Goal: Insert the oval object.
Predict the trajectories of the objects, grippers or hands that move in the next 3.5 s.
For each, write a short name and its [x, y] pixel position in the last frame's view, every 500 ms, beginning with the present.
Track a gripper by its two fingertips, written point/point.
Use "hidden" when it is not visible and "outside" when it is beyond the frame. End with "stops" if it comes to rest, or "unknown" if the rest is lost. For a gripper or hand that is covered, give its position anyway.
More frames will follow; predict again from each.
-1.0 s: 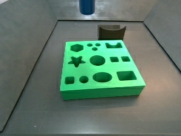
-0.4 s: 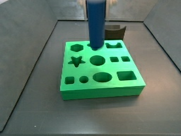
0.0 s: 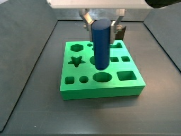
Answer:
blue oval peg: [102, 44] [100, 47] [101, 51] [102, 55] [103, 60] [101, 62] [93, 62] [88, 63]
green block with shaped holes: [100, 70] [100, 70] [100, 70] [100, 70] [100, 70] [98, 68] [93, 65] [90, 64]
robot gripper: [91, 42]/[112, 44] [92, 42]/[110, 49] [94, 46]/[109, 56] [96, 49]/[109, 60] [99, 53]/[109, 65] [98, 55]/[104, 67] [93, 56]/[92, 69] [90, 58]/[86, 71]

